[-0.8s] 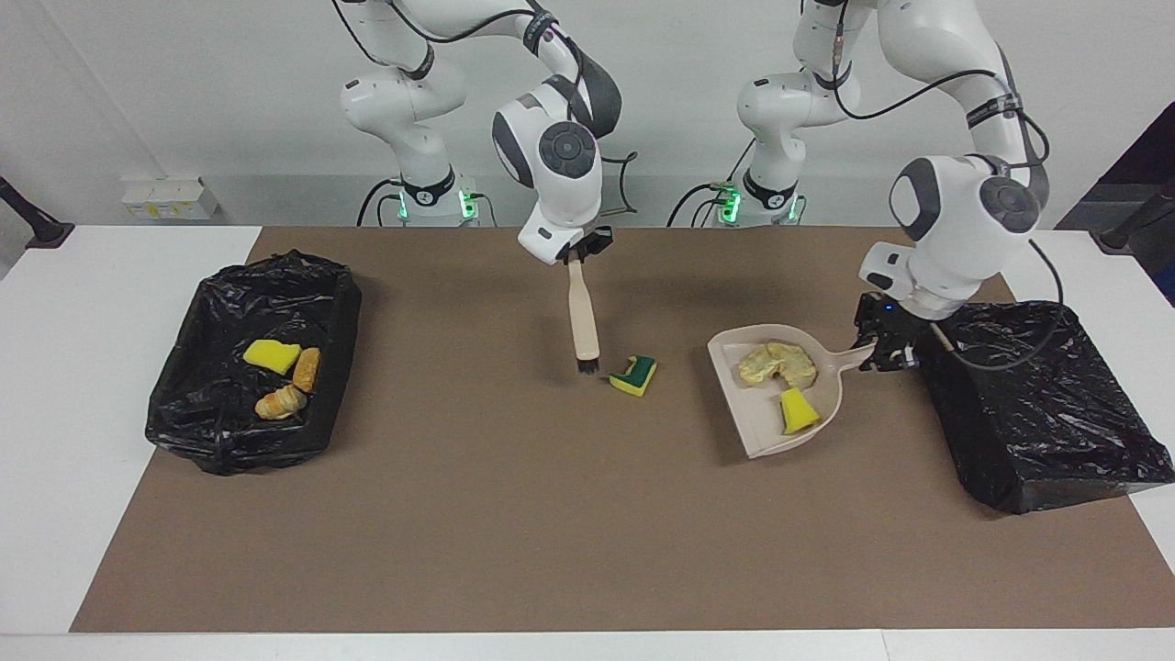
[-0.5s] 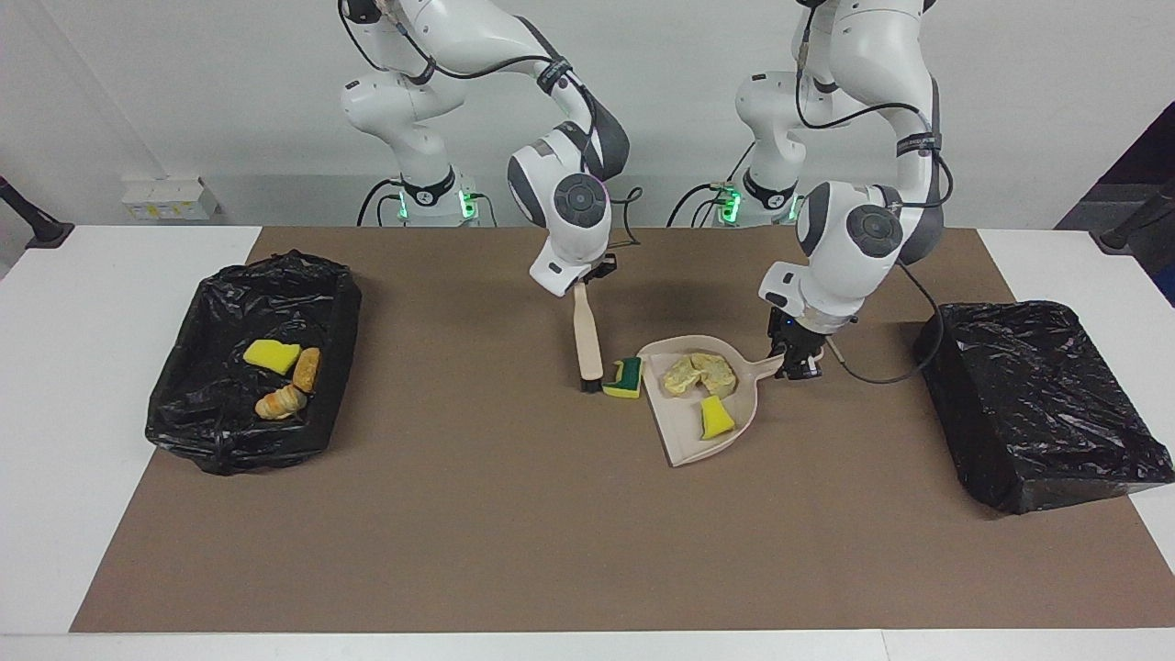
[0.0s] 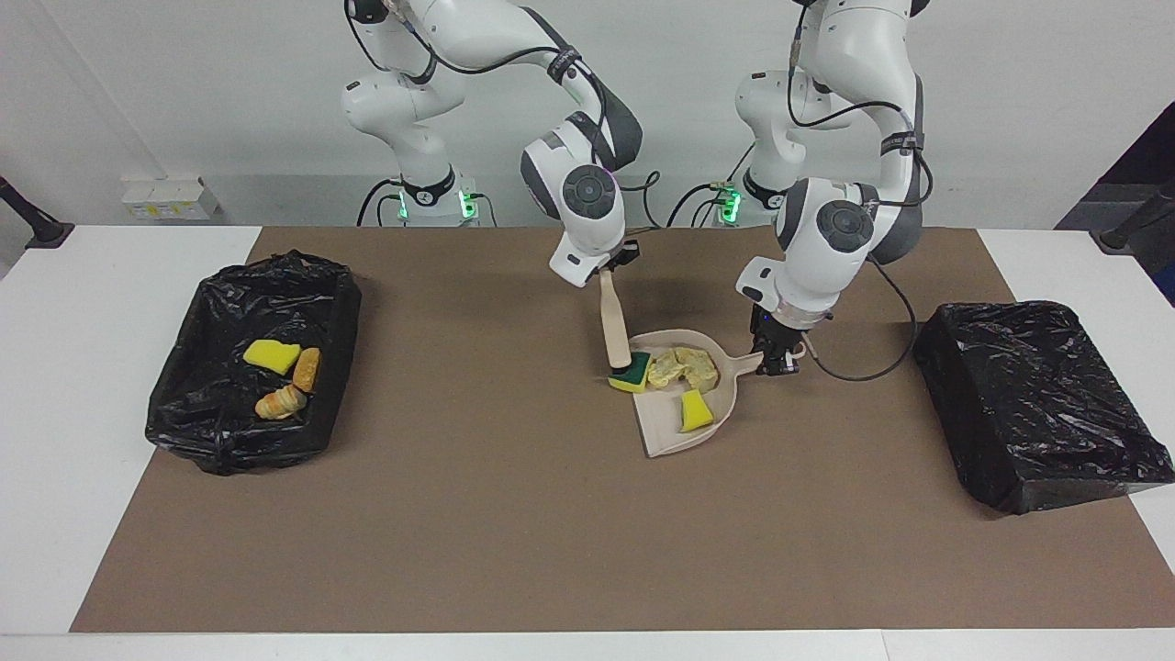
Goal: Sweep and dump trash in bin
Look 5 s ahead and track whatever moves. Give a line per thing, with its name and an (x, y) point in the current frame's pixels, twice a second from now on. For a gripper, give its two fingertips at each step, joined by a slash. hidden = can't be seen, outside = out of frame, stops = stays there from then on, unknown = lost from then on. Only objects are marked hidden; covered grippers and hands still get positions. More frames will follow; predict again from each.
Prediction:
beige hand brush: (613, 318) (638, 318) (668, 296) (680, 284) (671, 276) (611, 252) (622, 241) stops
beige dustpan: (685, 387) (697, 389) (704, 389) (705, 389) (718, 387) (786, 369) (873, 340) (970, 320) (999, 322) (1075, 349) (1119, 372)
green and yellow sponge: (630, 373) (655, 378) (675, 372) (676, 410) (679, 418) (750, 399) (852, 365) (969, 336) (1010, 344) (1071, 370) (1038, 398)
yellow sponge piece: (696, 411) (705, 413) (713, 415) (716, 415) (730, 413) (804, 397) (900, 372) (1004, 351) (1037, 355) (1107, 370) (1082, 387)
bread piece: (665, 369) (686, 378) (692, 379) (693, 375) (705, 374) (773, 356) (860, 326) (949, 304) (976, 308) (1040, 333) (1034, 352)
bread piece: (698, 369) (714, 373) (724, 375) (726, 375) (738, 372) (804, 355) (885, 329) (973, 309) (1003, 311) (1077, 332) (1083, 343)
robot's left gripper: (755, 357)/(761, 372) (771, 363)/(776, 378) (781, 366)/(786, 381) (783, 366)/(788, 381) (794, 366)/(799, 381) (860, 348)/(867, 364) (949, 321)/(960, 336) (1054, 308)/(1069, 322) outside outside outside
robot's right gripper: (604, 272)/(616, 269) (624, 271)/(636, 268) (655, 247)/(668, 244) (678, 227)/(690, 225) (615, 222)/(629, 220) (601, 202)/(614, 201) (612, 208)/(624, 208) (610, 217)/(621, 216) (610, 224)/(622, 223) (600, 226)/(644, 226) (536, 247)/(586, 247)

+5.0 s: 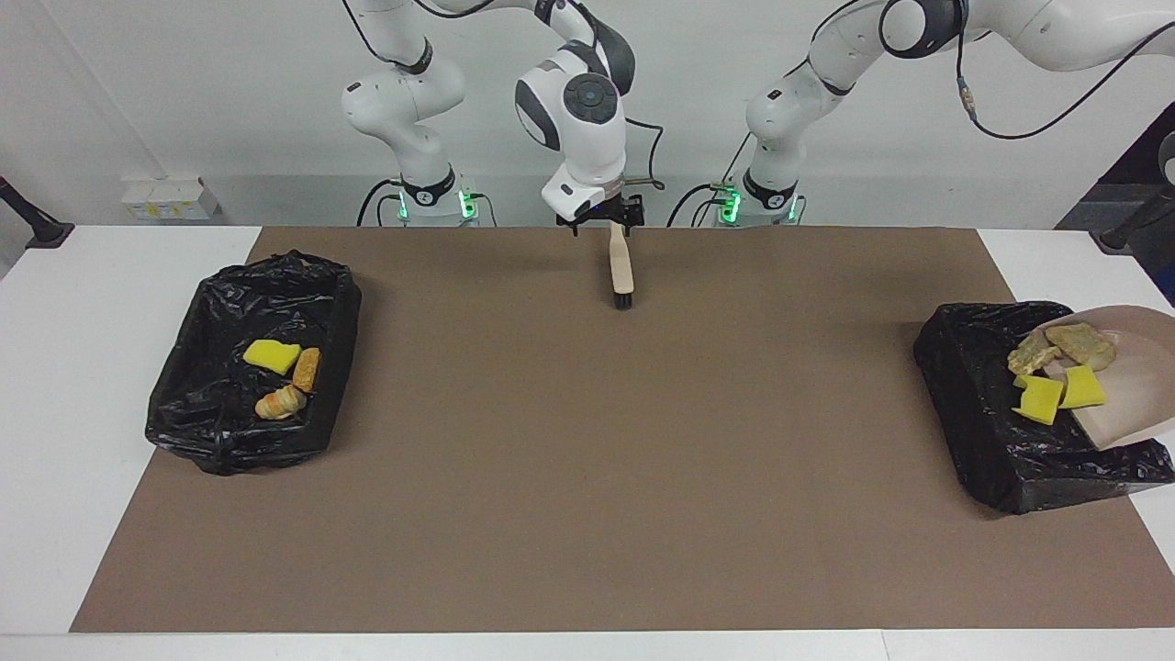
beige dustpan: (1120, 373) (1109, 326) (906, 365) (758, 408) (690, 420) (632, 413) (617, 411) stops
robot's left gripper: outside outside (997, 313)/(1010, 329) (794, 343)/(808, 355) (672, 344)/(689, 346) (610, 339)/(627, 339) (609, 333)/(629, 336) (668, 287)/(720, 297) (822, 247)/(881, 260) (863, 224)/(929, 237) (875, 231)/(941, 241)
robot's right gripper: (534, 247)/(585, 247) (435, 276)/(489, 276) (331, 286)/(389, 291) (249, 256)/(316, 260) (263, 229)/(326, 236) (270, 237)/(333, 242) (274, 236)/(339, 240) stops

